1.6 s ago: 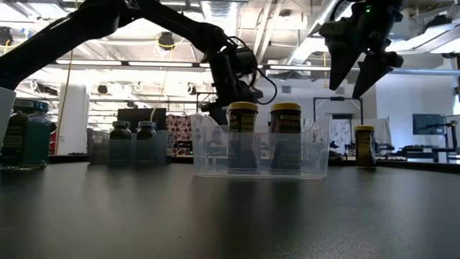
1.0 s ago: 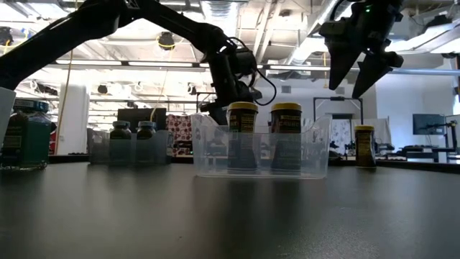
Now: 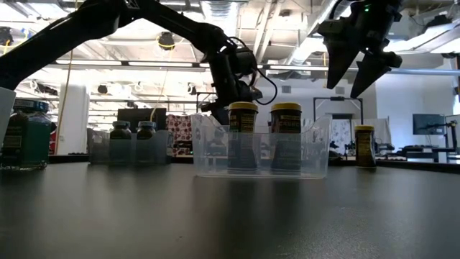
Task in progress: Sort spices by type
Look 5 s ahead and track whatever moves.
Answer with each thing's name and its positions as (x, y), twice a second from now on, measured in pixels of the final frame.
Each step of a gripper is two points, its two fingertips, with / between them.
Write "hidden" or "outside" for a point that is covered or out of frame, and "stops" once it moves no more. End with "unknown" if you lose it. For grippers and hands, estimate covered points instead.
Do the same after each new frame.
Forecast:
dark spice jar with yellow lid: hidden hidden hidden hidden hidden (236, 104) (252, 54) (257, 14) (253, 50) (249, 86) (248, 114)
robot's left gripper: (230, 133)/(243, 132) (229, 133)/(242, 132) (229, 130)/(242, 128) (235, 118)/(247, 115) (237, 109)/(250, 106) (230, 92)/(243, 89) (243, 44)/(255, 36) (248, 3)/outside (243, 33)/(254, 15) (243, 72)/(254, 60) (244, 97)/(254, 88)
robot's right gripper: (329, 89)/(354, 99) (329, 89)/(354, 99) (328, 89)/(354, 99) (330, 87)/(355, 97) (349, 104)/(379, 113) (349, 100)/(378, 113) (358, 94)/(384, 110) (389, 83)/(406, 104) (408, 76)/(423, 101) stops

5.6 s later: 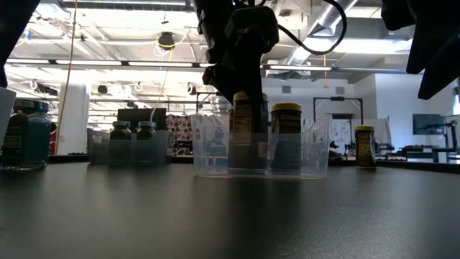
robot's left gripper: (245, 112)/(256, 103) (242, 113)/(255, 104) (241, 113)/(255, 103) (235, 115)/(252, 105) (236, 115)/(254, 104) (233, 116)/(254, 105) (230, 116)/(253, 106) (231, 116)/(257, 104) (232, 116)/(261, 103) (240, 114)/(269, 99) (233, 116)/(262, 102)

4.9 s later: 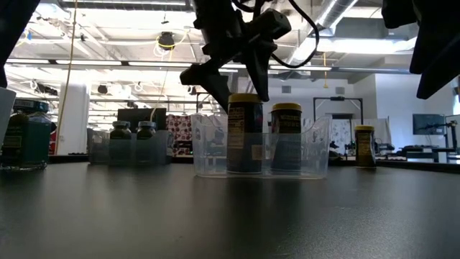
robot's left gripper: (233, 116)/(262, 102) (231, 117)/(264, 101) (231, 117)/(264, 102) (222, 110)/(255, 95) (226, 84)/(257, 63) (233, 84)/(262, 63) (245, 75)/(270, 56) (248, 77)/(268, 62) (256, 51)/(271, 35) (257, 56)/(270, 43) (253, 89)/(265, 80)
robot's right gripper: (414, 75)/(424, 100) (414, 75)/(424, 100) (414, 75)/(424, 100) (414, 75)/(424, 100) (414, 75)/(423, 100) (414, 75)/(423, 100) (412, 76)/(427, 101) (391, 82)/(414, 102) (359, 88)/(390, 104) (345, 98)/(377, 110) (341, 101)/(373, 112)

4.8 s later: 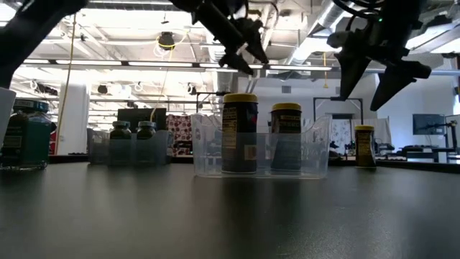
robot's left gripper: (254, 72)/(267, 62) (261, 106)/(271, 99) (258, 115)/(268, 114) (253, 121)/(265, 119) (247, 122)/(261, 121) (243, 135)/(256, 134) (247, 140)/(259, 140) (246, 141)/(257, 141) (248, 141)/(256, 141) (246, 102)/(254, 100) (231, 38)/(237, 28)
robot's right gripper: (342, 101)/(374, 112) (341, 101)/(373, 112) (342, 101)/(374, 112) (341, 101)/(373, 112) (343, 102)/(375, 113) (344, 102)/(376, 113) (344, 102)/(376, 113) (343, 102)/(376, 113) (344, 102)/(375, 113) (357, 97)/(384, 110) (394, 86)/(408, 108)

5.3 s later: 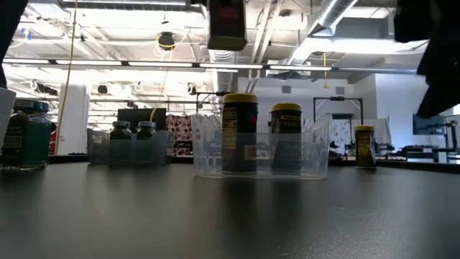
red rectangular spice tin: (227, 20) (141, 14) (55, 8) (8, 33) hidden hidden hidden hidden hidden hidden hidden
robot's left gripper: (224, 20)/(228, 6) outside outside outside outside outside outside outside outside outside outside
robot's right gripper: (419, 77)/(423, 119) (427, 75)/(421, 116) (410, 65)/(415, 112) (408, 64)/(417, 112) stops

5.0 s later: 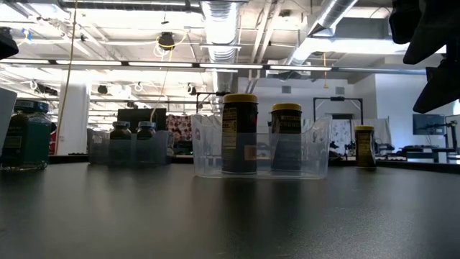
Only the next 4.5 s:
robot's left gripper: outside outside outside outside (4, 21)/outside (66, 41)/(35, 6) (106, 47)/(108, 12) (134, 64)/(141, 39) (142, 72)/(139, 58) (78, 77)/(54, 67)
robot's right gripper: (406, 65)/(419, 113) (406, 65)/(419, 113) (406, 65)/(419, 113) (406, 65)/(419, 113) (398, 66)/(427, 115) (420, 108)/(453, 144) (457, 142)/outside (423, 117)/(434, 122) (417, 125)/(429, 127) (413, 122)/(429, 128)

